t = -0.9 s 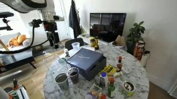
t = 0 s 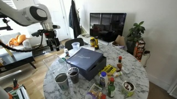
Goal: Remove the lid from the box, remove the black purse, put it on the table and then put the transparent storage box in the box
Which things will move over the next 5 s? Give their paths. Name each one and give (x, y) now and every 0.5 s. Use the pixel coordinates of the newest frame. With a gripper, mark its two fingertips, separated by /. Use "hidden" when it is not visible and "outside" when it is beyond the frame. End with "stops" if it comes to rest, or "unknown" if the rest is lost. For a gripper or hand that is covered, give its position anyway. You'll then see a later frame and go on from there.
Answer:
dark blue box lid: (85, 59) (85, 59) (85, 59) (85, 59) (85, 59) (86, 60) (87, 62) (88, 63) stops
gripper: (59, 51)/(53, 51) (66, 53)/(61, 54) (67, 53)/(62, 54) (69, 54)/(64, 56) (73, 55)/(69, 57) (76, 54)/(73, 57) (76, 55)/(75, 57) (75, 55)/(75, 55) (75, 54)/(75, 54) (75, 51)/(73, 52) (78, 49)/(74, 49)

